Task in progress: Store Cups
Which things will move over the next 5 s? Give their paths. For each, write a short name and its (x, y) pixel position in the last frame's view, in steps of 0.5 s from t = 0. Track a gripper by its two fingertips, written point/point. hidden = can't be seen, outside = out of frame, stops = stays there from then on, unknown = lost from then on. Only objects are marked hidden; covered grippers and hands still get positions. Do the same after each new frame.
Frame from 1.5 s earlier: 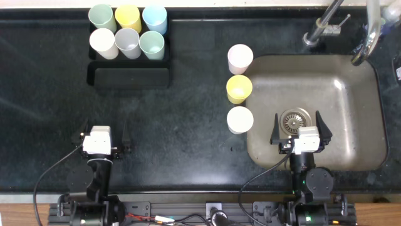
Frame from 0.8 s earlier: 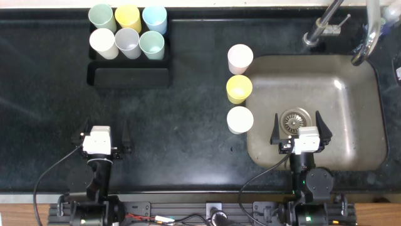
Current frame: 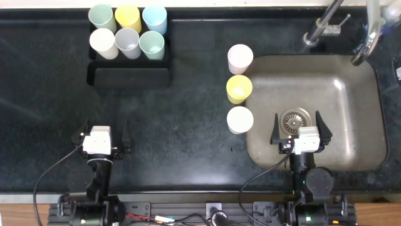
robot's left gripper: (89, 119)/(123, 121) (89, 119)/(123, 121) (89, 119)/(123, 121) (89, 119)/(123, 121) (98, 56)/(134, 58) (213, 13)/(247, 10) (211, 40)/(241, 31) (209, 52)/(238, 43) (210, 58)/(238, 50) (211, 63)/(238, 56) (226, 59)/(226, 59)

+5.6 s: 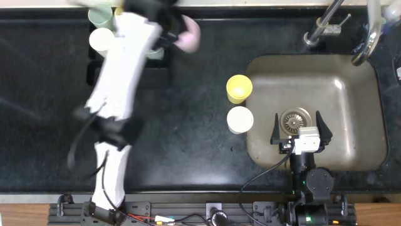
pink cup: (187, 35) (110, 67) (103, 68) (99, 65) (100, 66) (103, 68) stops
robot's left gripper: (164, 36)/(165, 36) (98, 78)/(98, 77) (93, 81)/(93, 80) (89, 79)/(89, 79) (92, 79)/(92, 78) (94, 81)/(95, 80) (95, 84)/(97, 80) (89, 94)/(101, 67) (140, 55)/(166, 34) (213, 80)/(244, 75) (211, 91)/(241, 88)

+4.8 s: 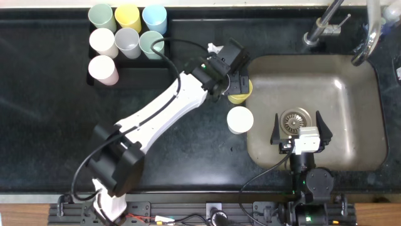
yellow cup: (239, 89) (239, 89) (227, 72) (147, 58) (127, 62) (128, 63) (127, 64) (125, 66) (127, 69) stops
robot's left gripper: (212, 87)/(242, 83) (214, 92)/(234, 90) (221, 78)/(221, 78) (126, 61)/(126, 60) (115, 72)/(116, 71) (118, 74)/(118, 73) (119, 72)/(119, 72) (116, 75)/(117, 75) (118, 77)/(119, 76) (110, 86)/(129, 65) (109, 81)/(130, 58)

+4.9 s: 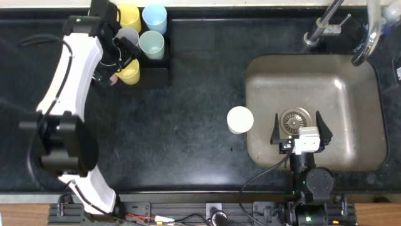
robot's left gripper: (111, 81)/(131, 60) (106, 76)/(132, 53) (61, 130)/(92, 109) (70, 105)/(106, 100) (86, 123)/(121, 122) (91, 125)/(125, 125) stops
robot's right gripper: (278, 114)/(315, 111) (278, 114)/(315, 111) (278, 114)/(315, 111) (278, 114)/(315, 111) (278, 114)/(315, 111) (278, 114)/(315, 111) (278, 114)/(315, 111) (278, 114)/(315, 111) (282, 114)/(320, 110) (289, 117)/(331, 106) (249, 120)/(278, 104)

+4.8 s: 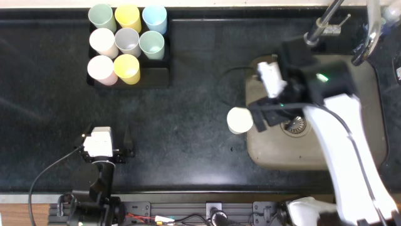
white cup: (240, 120) (241, 119) (241, 119) (242, 119) (219, 94) (171, 61) (158, 70) (158, 70) (158, 71) stops
robot's right gripper: (257, 121)/(289, 106) (245, 116)/(271, 100) (243, 117)/(267, 101) (253, 113)/(258, 109) (232, 81)/(232, 81) (177, 59)/(177, 59) (174, 60)/(174, 60) (173, 65)/(173, 65) (171, 68)/(171, 68) stops

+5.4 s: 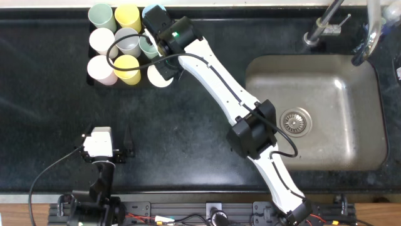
white cup: (160, 73) (161, 73) (153, 68) stops
robot's right gripper: (172, 69)/(172, 69) (173, 69)/(173, 69) (164, 76)/(182, 62) (182, 75)/(209, 58) (251, 77)/(286, 75) (299, 97)/(336, 104) (293, 114)/(328, 120) (293, 115)/(328, 121) (297, 113)/(333, 120) (296, 112)/(332, 119) (275, 114)/(310, 112)

